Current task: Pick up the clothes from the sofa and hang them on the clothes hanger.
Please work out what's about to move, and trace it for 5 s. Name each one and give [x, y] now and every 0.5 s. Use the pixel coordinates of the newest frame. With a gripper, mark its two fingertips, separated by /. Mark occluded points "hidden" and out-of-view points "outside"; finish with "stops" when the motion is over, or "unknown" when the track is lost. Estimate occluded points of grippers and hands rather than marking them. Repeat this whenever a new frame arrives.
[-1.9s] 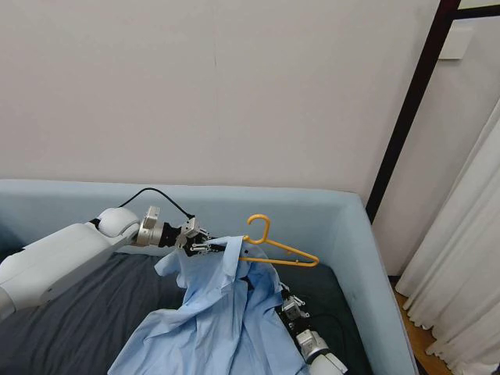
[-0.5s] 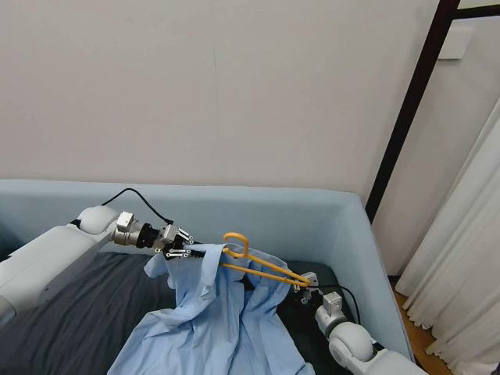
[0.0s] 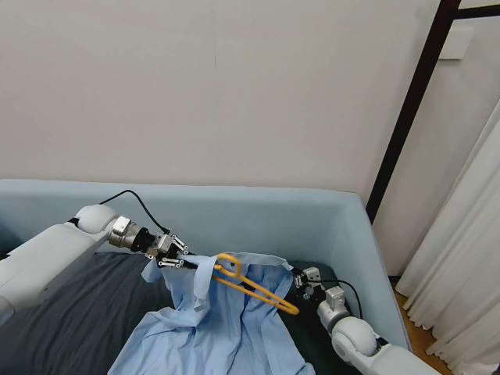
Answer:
light blue shirt: [215, 323] [215, 323] [216, 320] [217, 317] [220, 311] [237, 285] [261, 245] [281, 214] [277, 213] [253, 217] [256, 234]
orange plastic hanger: [236, 280] [230, 279] [232, 268] [235, 257] [242, 242] [260, 205] [273, 161] [285, 135] [276, 132] [248, 137] [252, 161]
robot's left gripper: [202, 265]/[201, 268] [199, 261]/[198, 263] [194, 249]/[193, 252] [194, 243]/[193, 246] [212, 241]/[212, 244] [226, 209]/[227, 211] [240, 166]/[241, 168] [249, 142]/[250, 144] [240, 140]/[240, 142] [215, 141]/[215, 144] [215, 168]/[214, 171]
robot's right gripper: [292, 267]/[292, 267] [290, 272]/[290, 272] [297, 268]/[296, 268] [291, 266]/[291, 267] [285, 256]/[285, 256] [283, 232]/[283, 232] [298, 213]/[298, 213] [297, 221]/[297, 221] [303, 229]/[296, 235] [323, 218]/[297, 238] [352, 164]/[330, 193]

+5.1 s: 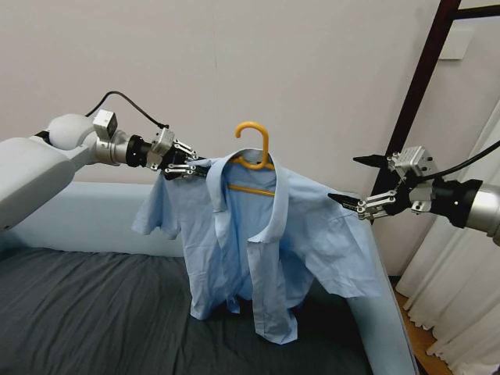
light blue shirt: [258, 238] [272, 248] [287, 258] [291, 260] [288, 250] [299, 240] [336, 243] [395, 238] [435, 233] [436, 233] [431, 217]
orange plastic hanger: [255, 166] [266, 176] [277, 187] [282, 186] [289, 170] [314, 153] [352, 149] [437, 137] [495, 128] hidden [484, 128]
robot's left gripper: [220, 170]/[219, 172] [240, 185]/[239, 188] [242, 190]/[241, 193] [241, 189]/[240, 191] [245, 148]/[245, 165] [224, 121]/[229, 154] [237, 156]/[256, 182] [203, 189]/[230, 205] [165, 217]/[197, 226] [146, 263]/[180, 266] [147, 273]/[181, 273]
robot's right gripper: [356, 162]/[333, 193] [345, 188]/[327, 222] [333, 204]/[325, 219] [326, 214]/[325, 215] [327, 204]/[326, 206] [344, 196]/[343, 197] [380, 191]/[380, 191] [461, 175]/[460, 175] outside outside [484, 163]/[483, 163]

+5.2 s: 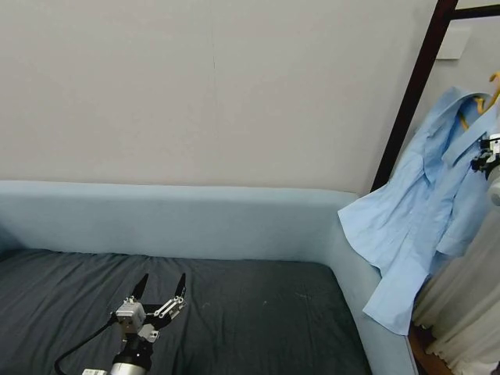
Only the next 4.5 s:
light blue shirt: [428, 202] [426, 160] [422, 141] [423, 141] [425, 145] [420, 149] [415, 152] [410, 154] stops
orange plastic hanger: [478, 115] [458, 70] [463, 43] [471, 42] [470, 43] [464, 46] [458, 48] [453, 51] [451, 53] [449, 54]
robot's left gripper: [147, 276]/[181, 275] [145, 279]/[180, 277] [143, 279]/[178, 277] [142, 281]/[178, 279] [137, 283]/[173, 280] [137, 288]/[172, 284] [137, 289]/[172, 285] [134, 294]/[169, 289] [139, 304]/[177, 302] [136, 311]/[175, 311]
robot's right gripper: [488, 149]/[487, 149] [470, 102]/[469, 102] [466, 75]/[465, 75] [478, 78]/[477, 78] [468, 80]/[467, 80] [454, 82]/[453, 82] [448, 75]/[424, 79] [462, 62]/[415, 68] [396, 164]/[359, 173] [435, 281]/[392, 283]

